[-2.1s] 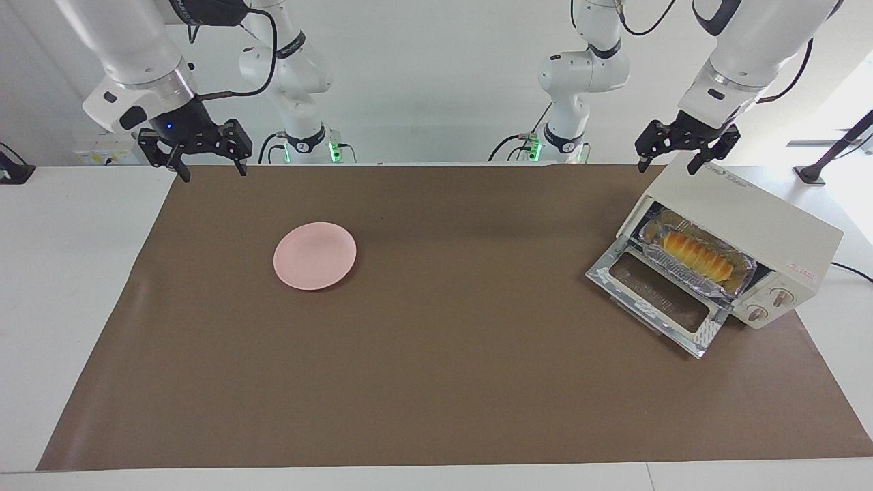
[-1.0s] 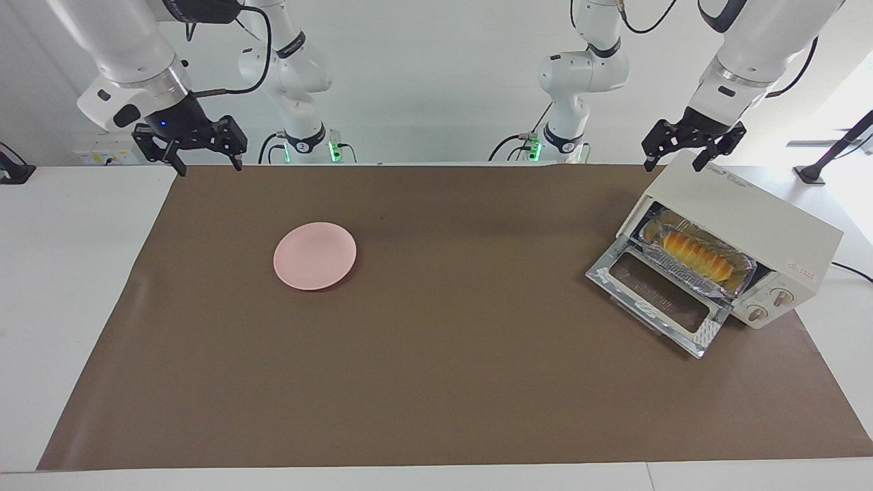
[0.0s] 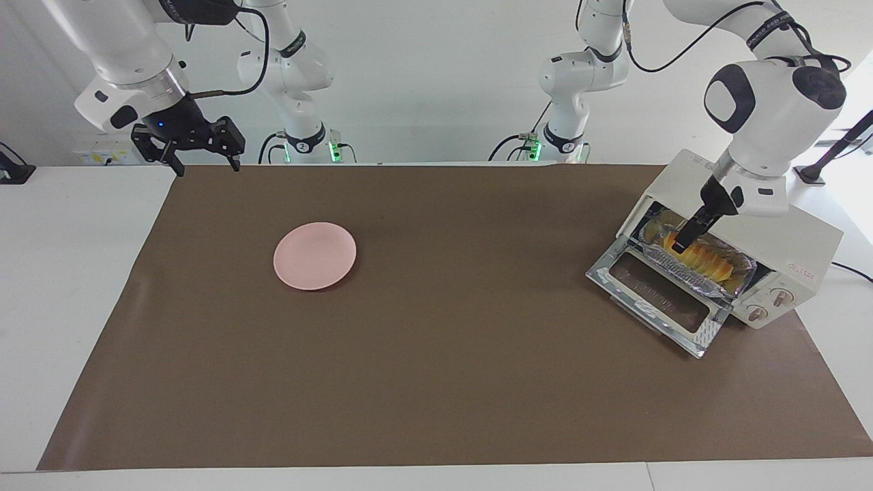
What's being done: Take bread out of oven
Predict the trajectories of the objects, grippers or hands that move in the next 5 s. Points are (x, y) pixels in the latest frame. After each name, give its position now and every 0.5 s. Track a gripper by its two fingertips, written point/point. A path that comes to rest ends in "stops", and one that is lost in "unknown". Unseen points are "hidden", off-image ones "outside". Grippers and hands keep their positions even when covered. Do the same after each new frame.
foil tray: (696, 254) (696, 254) (696, 254) (695, 254) (692, 257) (676, 261) (622, 268) (544, 282) (502, 294) (466, 295) (450, 299)
yellow ridged bread: (697, 255) (697, 255) (697, 255) (697, 256) (694, 261) (679, 266) (626, 275) (543, 289) (502, 302) (467, 304) (452, 307)
robot's left gripper: (679, 251)/(702, 229) (682, 275)/(702, 250) (672, 286)/(691, 257) (667, 290)/(685, 266) (673, 279)/(674, 278) (669, 278)/(670, 278) (592, 281)/(593, 281) (496, 286)/(497, 286) (439, 301)/(439, 301) (422, 299)/(423, 298) (416, 304)/(417, 304)

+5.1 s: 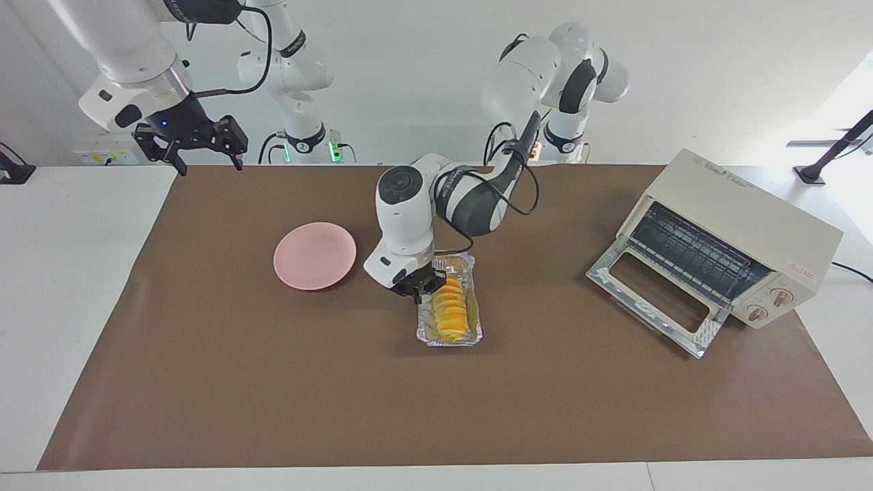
robot's left gripper: (415, 306)/(416, 306) (415, 312)/(415, 312) (407, 317)/(437, 314) (414, 293)/(457, 288) (532, 248)/(580, 240) (653, 205)/(701, 199) (669, 159)/(711, 152) (667, 176)/(710, 170) stops
robot's right gripper: (186, 171)/(237, 166) (186, 171)/(237, 166) (186, 171)/(237, 166) (199, 172)/(250, 167) (249, 186)/(298, 183) (320, 227)/(365, 226) (390, 254)/(430, 257) (403, 290)/(442, 294) (394, 307)/(433, 308) (395, 312)/(429, 311) (409, 316)/(423, 315)

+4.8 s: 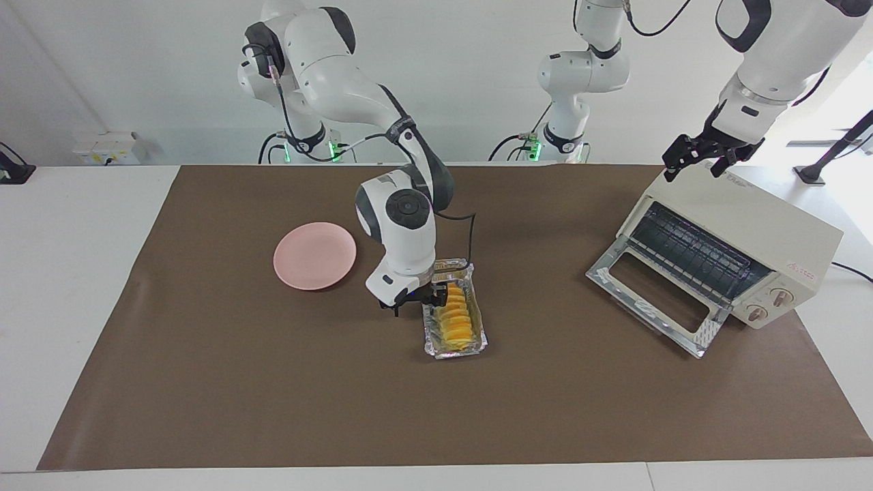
foil tray: (450, 308) (446, 311) (442, 311) (356, 335) (321, 355) (312, 361) stops
yellow ridged bread: (453, 315) (449, 318) (444, 319) (363, 342) (330, 363) (320, 369) (319, 369) (319, 370) (319, 370) (318, 371) (314, 365)
robot's right gripper: (404, 315)/(426, 315) (417, 316)/(418, 316) (398, 312)/(399, 312) (324, 337)/(325, 337) (288, 361)/(288, 361) (283, 368)/(288, 367) (262, 362)/(301, 353) (288, 359)/(330, 350) (292, 368)/(331, 359) (299, 373)/(328, 367) (311, 371)/(316, 370)

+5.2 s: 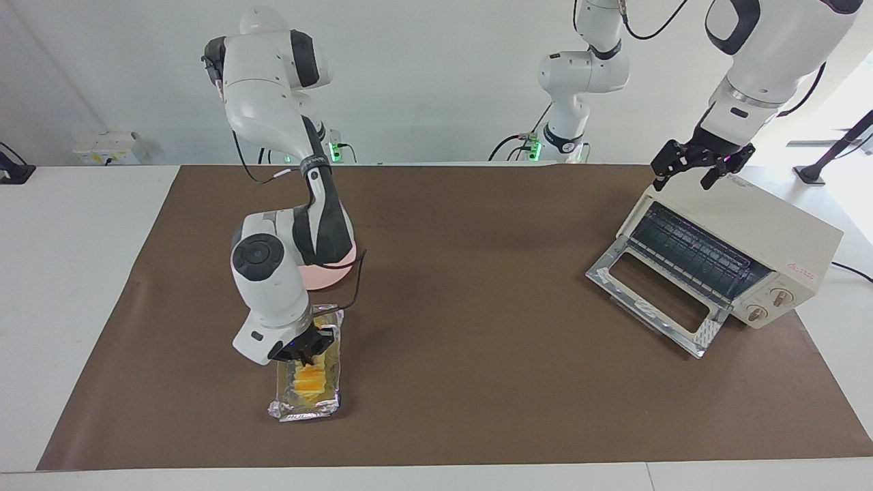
yellow ridged bread: (311, 361) (294, 313) (290, 258) (307, 242) (322, 251) stops
robot's right gripper: (306, 364)/(310, 363) (288, 309)/(292, 308) (283, 240)/(286, 239) (300, 234)/(303, 234) (322, 251)/(325, 250) (319, 254)/(327, 253) (275, 245)/(314, 238) (236, 221)/(283, 215) (212, 191)/(261, 185) (198, 196)/(246, 192) (194, 191)/(243, 188)

